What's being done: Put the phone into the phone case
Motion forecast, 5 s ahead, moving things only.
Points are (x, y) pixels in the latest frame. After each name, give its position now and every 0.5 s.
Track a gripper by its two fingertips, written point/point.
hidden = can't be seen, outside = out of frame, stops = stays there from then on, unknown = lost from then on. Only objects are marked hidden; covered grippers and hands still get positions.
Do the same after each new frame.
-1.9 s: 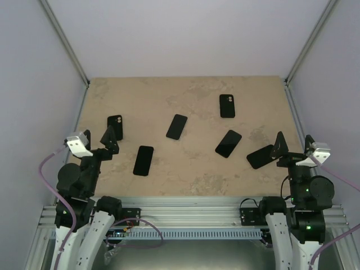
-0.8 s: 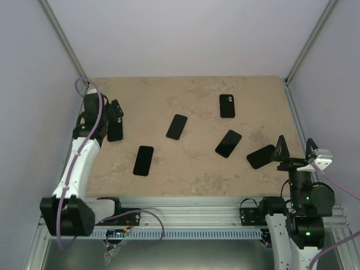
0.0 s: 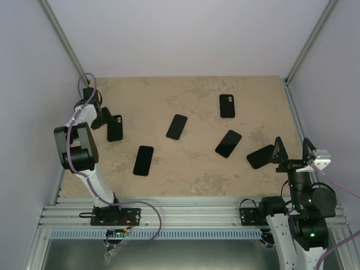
black phone case: (115, 128) (115, 128) (118, 127) (125, 129) (146, 141) (160, 150) (171, 157) (181, 163) (179, 163) (179, 163) (182, 161)
robot's left gripper: (99, 124)/(108, 120) (106, 129)/(110, 127) (110, 128)/(110, 128) (115, 129)/(115, 129) (138, 143)/(138, 143) (160, 159)/(160, 159) (171, 166)/(171, 166) (170, 166)/(175, 162) (147, 152)/(163, 142) (132, 147)/(152, 140) (133, 148)/(154, 143)
robot's right gripper: (279, 137)/(306, 138) (278, 137)/(305, 138) (278, 137)/(305, 138) (276, 138)/(302, 138) (247, 135)/(266, 128) (232, 147)/(245, 141) (219, 156)/(231, 149) (197, 170)/(211, 161) (179, 176)/(195, 163) (178, 179)/(192, 164) (186, 175)/(200, 160)

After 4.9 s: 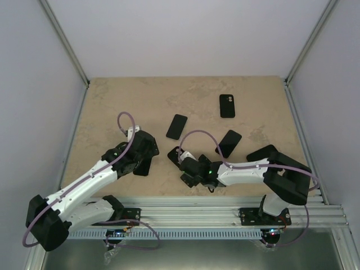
black phone: (143, 161) (143, 161) (143, 161) (143, 161) (145, 162) (152, 159) (160, 153) (166, 150) (172, 150) (176, 151) (178, 153)
robot's left gripper: (133, 148)/(154, 143) (136, 144)/(157, 142) (134, 152)/(154, 151) (136, 156)/(156, 156) (141, 156)/(156, 156) (145, 155)/(160, 153) (152, 147)/(164, 140) (155, 148)/(164, 139) (160, 146)/(164, 136) (166, 149)/(169, 139) (167, 151)/(170, 141)
robot's right gripper: (185, 175)/(199, 161) (187, 174)/(202, 159) (186, 173)/(201, 159) (186, 173)/(202, 159) (187, 173)/(202, 159) (188, 174)/(203, 160) (183, 173)/(199, 159) (178, 169)/(193, 156) (177, 164)/(187, 154) (178, 158)/(182, 153) (181, 156)/(182, 155)

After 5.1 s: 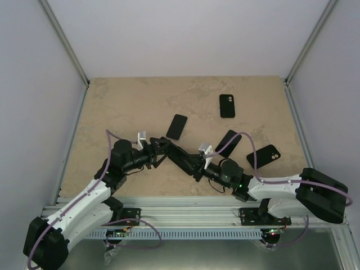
black phone: (178, 153) (187, 150) (203, 149) (207, 151) (206, 153) (202, 156) (196, 160) (189, 163) (183, 166) (181, 165) (180, 164)
robot's left gripper: (167, 152)/(170, 142) (159, 141)/(171, 134) (163, 147)/(177, 145) (167, 149)/(177, 149) (170, 154)/(173, 154) (166, 165)/(168, 165) (161, 165)/(167, 165) (155, 163)/(163, 161) (159, 163)/(167, 160) (160, 162)/(167, 159) (161, 165)/(167, 163)
robot's right gripper: (182, 157)/(183, 156) (194, 155)/(195, 154) (210, 154)/(211, 153) (212, 155)/(213, 155) (212, 157)/(213, 157) (207, 157)/(208, 156) (201, 161)/(202, 160) (193, 164)/(194, 164) (188, 164)/(189, 164) stops

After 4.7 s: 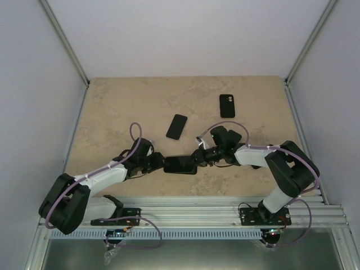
robot's left gripper: (160, 163)/(167, 161) (162, 166)/(167, 164) (163, 166)/(167, 164) (163, 166)/(166, 164) (162, 166)/(165, 165) (161, 167)/(165, 165) (163, 169)/(167, 167) (164, 168)/(167, 166) (162, 166)/(167, 165) (159, 169)/(167, 166) (163, 176)/(174, 172)
robot's right gripper: (186, 162)/(187, 162) (186, 162)/(187, 163) (185, 162)/(187, 163) (186, 164)/(190, 166) (185, 164)/(193, 165) (189, 164)/(199, 164) (194, 169)/(200, 169) (194, 172)/(195, 172) (191, 173)/(195, 172) (187, 163)/(196, 161) (182, 157)/(194, 153)

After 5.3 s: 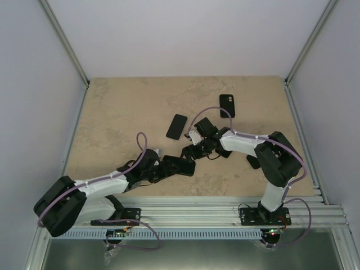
robot's left gripper: (167, 173)/(179, 168) (167, 168)/(180, 162) (171, 159)/(185, 155) (163, 165)/(177, 161) (167, 170)/(177, 168) (170, 171)/(177, 169) (170, 170)/(176, 168) (170, 170)/(177, 168) (166, 168)/(174, 166) (168, 159)/(177, 157) (170, 158)/(178, 156)
robot's right gripper: (180, 160)/(192, 156) (183, 171)/(194, 167) (177, 180)/(188, 177) (182, 176)/(194, 173) (185, 176)/(191, 174) (184, 176)/(186, 176) (184, 176)/(186, 176) (184, 175)/(187, 174) (185, 170)/(189, 169) (186, 151)/(191, 150) (187, 152)/(190, 152)

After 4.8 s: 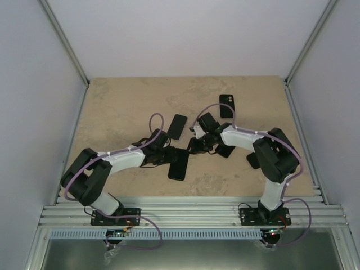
black phone case: (178, 164) (178, 164) (178, 164) (179, 164) (179, 165) (179, 165) (179, 165) (178, 164) (163, 158) (151, 153) (148, 152)
black phone: (178, 164) (178, 164) (178, 164) (179, 164) (179, 165) (179, 165) (179, 165) (178, 164) (163, 158) (151, 153) (148, 152)
robot's left gripper: (169, 158)/(178, 156) (171, 157)/(177, 156) (171, 157)/(178, 156) (167, 158)/(177, 156) (162, 160)/(178, 159) (167, 160)/(187, 161) (169, 162)/(189, 165) (171, 162)/(187, 165) (159, 158)/(175, 160) (142, 152)/(157, 153) (140, 151)/(157, 152)
robot's right gripper: (187, 152)/(191, 151) (187, 152)/(189, 152) (186, 153)/(188, 153) (188, 153)/(191, 152) (192, 157)/(203, 154) (196, 157)/(213, 154) (200, 159)/(216, 158) stops

